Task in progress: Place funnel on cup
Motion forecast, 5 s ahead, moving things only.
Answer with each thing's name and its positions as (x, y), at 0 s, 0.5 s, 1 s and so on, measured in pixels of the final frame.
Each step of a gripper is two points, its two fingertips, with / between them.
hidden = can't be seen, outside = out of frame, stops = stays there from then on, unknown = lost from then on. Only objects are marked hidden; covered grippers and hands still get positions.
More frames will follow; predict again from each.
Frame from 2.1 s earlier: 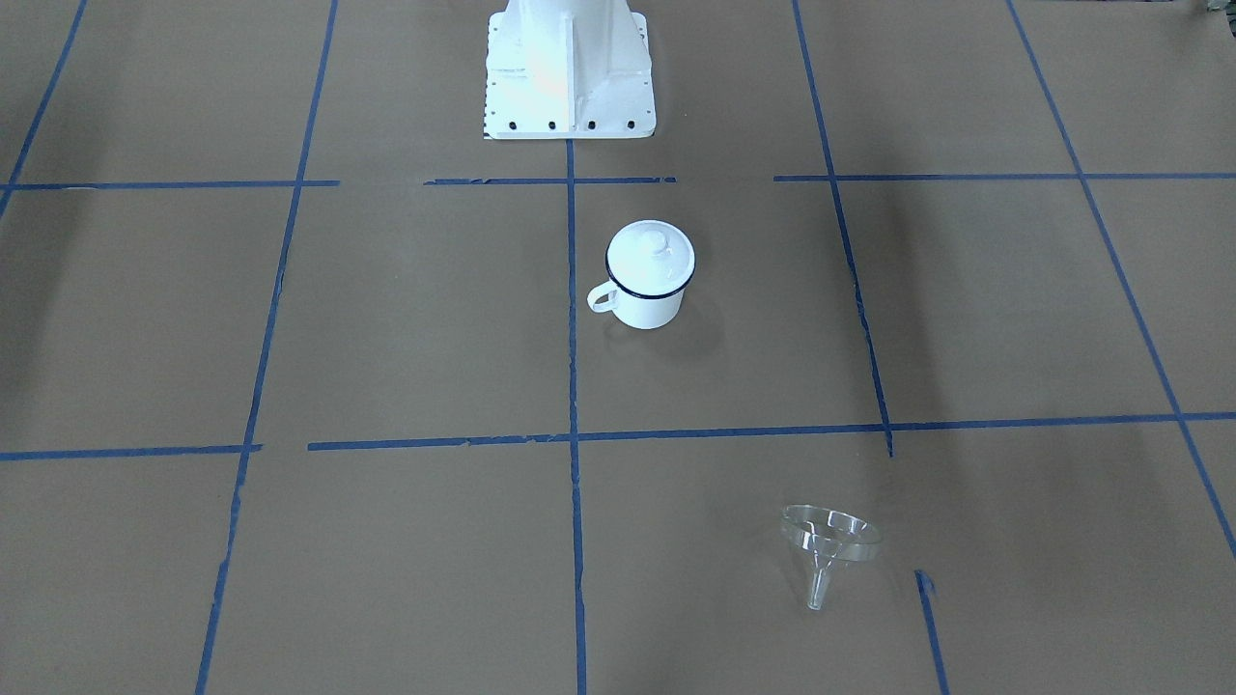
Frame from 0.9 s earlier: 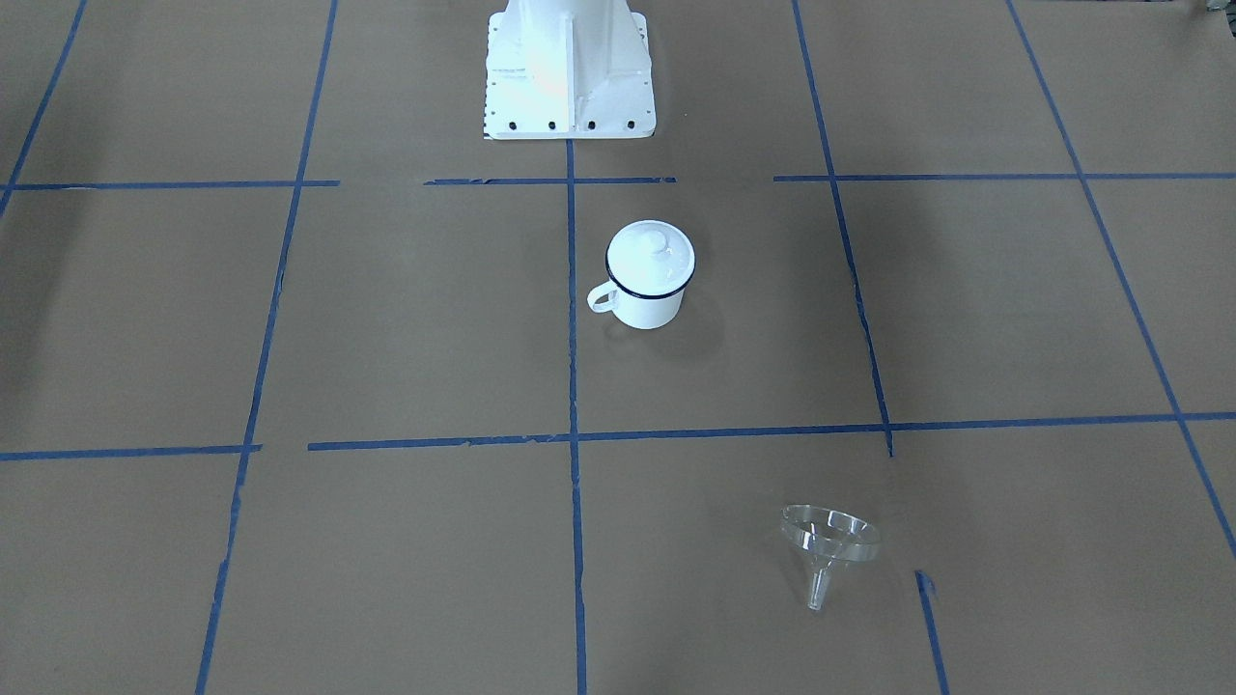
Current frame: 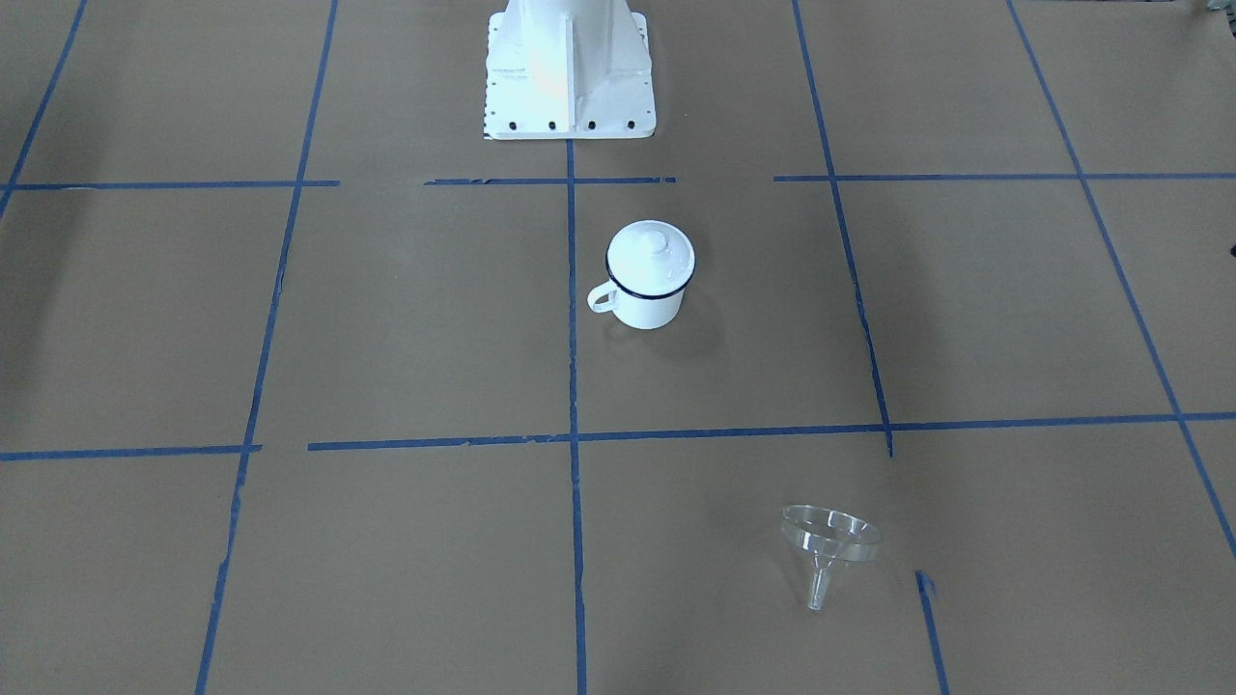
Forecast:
robot's left gripper: outside (974, 260)/(890, 242) (762, 250)/(685, 254) (714, 261)/(642, 272) (703, 259)/(633, 271) (690, 248)/(622, 259) (687, 244)/(619, 255) (688, 245)/(622, 256) (673, 246)/(635, 253) (671, 244)/(642, 249) (672, 238)/(645, 243)

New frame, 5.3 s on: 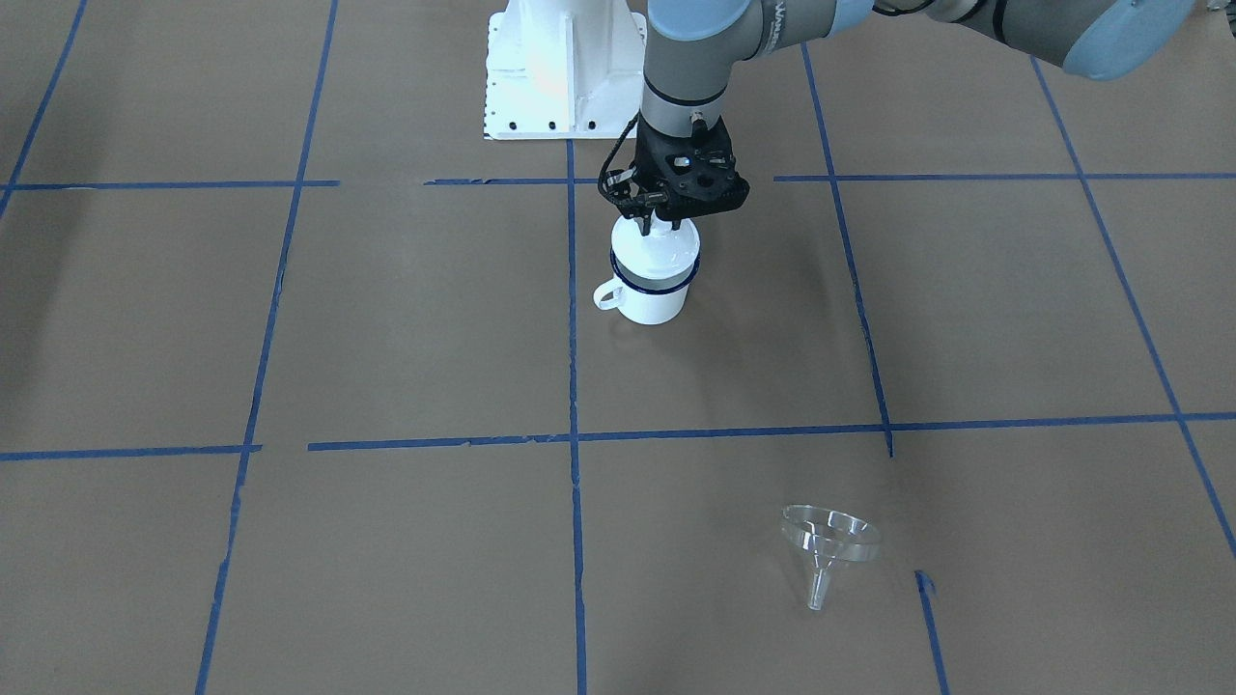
white round lid with knob: (655, 245) (691, 256) (728, 267) (765, 278) stops
robot's left gripper: (672, 228)/(645, 233) (707, 223)/(679, 227) (781, 221)/(754, 222) (782, 264)/(757, 266) (777, 265)/(753, 266) (776, 265)/(752, 267) (780, 266)/(747, 268) (802, 263)/(737, 269) (812, 304)/(759, 322) (814, 375)/(807, 400) (830, 464)/(844, 497)

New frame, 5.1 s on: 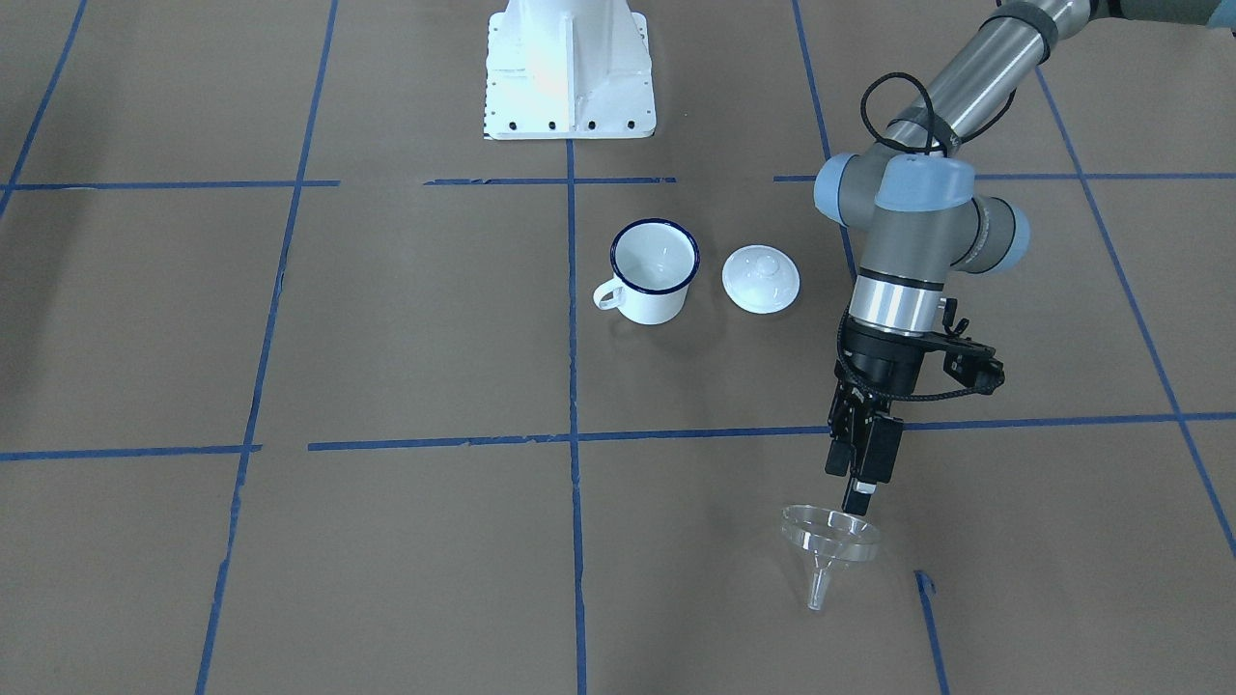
clear funnel: (828, 546) (828, 546) (829, 547) (830, 547) (830, 548) (810, 469) (784, 368) (758, 275) (722, 258) (687, 240) (662, 231)
robot's left gripper: (836, 477)/(852, 512) (847, 524)/(866, 563) (848, 540)/(863, 572) (845, 542)/(857, 570) (846, 557)/(847, 558) (821, 525)/(822, 526) (780, 375)/(780, 376) (727, 281)/(725, 283) (665, 216)/(663, 217) (633, 243)/(631, 245) (627, 246)/(624, 248)

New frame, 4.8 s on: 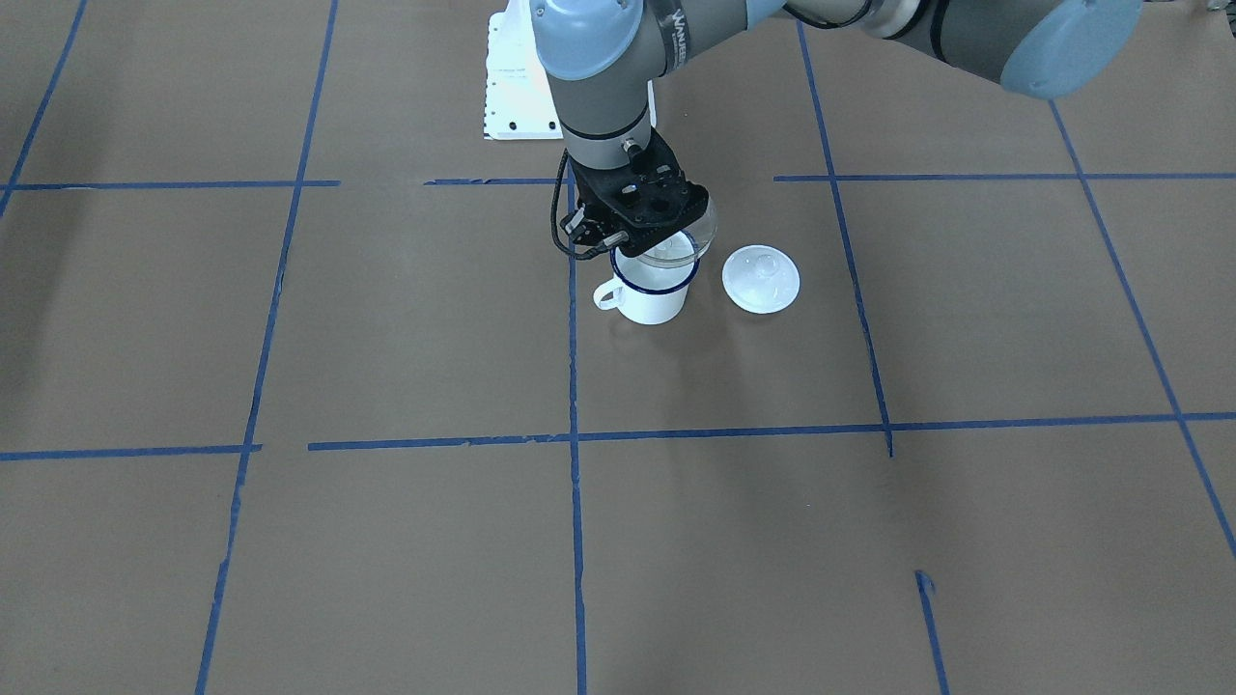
robot's left gripper: (630, 247)/(627, 248) (625, 248)/(622, 250) (620, 260)/(618, 261) (616, 263)/(614, 265) (634, 260)/(604, 275) (684, 232)/(617, 256) (879, 236)/(795, 236) outside/(1169, 252) outside outside outside

